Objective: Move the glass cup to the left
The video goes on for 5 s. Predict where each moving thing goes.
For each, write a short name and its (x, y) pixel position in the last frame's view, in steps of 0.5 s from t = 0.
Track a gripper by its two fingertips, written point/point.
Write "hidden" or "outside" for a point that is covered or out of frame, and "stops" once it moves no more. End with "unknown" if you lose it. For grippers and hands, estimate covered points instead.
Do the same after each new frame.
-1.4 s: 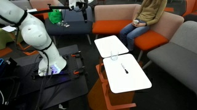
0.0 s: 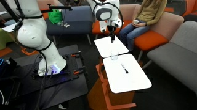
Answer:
clear glass cup: (115, 55) (115, 55) (115, 55) (115, 55) (115, 55) (115, 55) (116, 49) (115, 44) (113, 43) (110, 43) (108, 43)
gripper: (112, 42)/(111, 36) (114, 48)/(111, 43) (115, 51)/(113, 46) (115, 53)/(114, 49) (114, 53)/(113, 52) (114, 53)/(114, 53) (115, 47)/(115, 47) (114, 42)/(114, 42) (112, 41)/(112, 41) (109, 41)/(109, 40) (107, 41)/(107, 41)

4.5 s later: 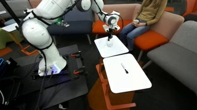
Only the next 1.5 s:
gripper: (109, 41)/(109, 40) (107, 41)/(107, 41) (109, 40)/(108, 37) (109, 32)/(110, 28)

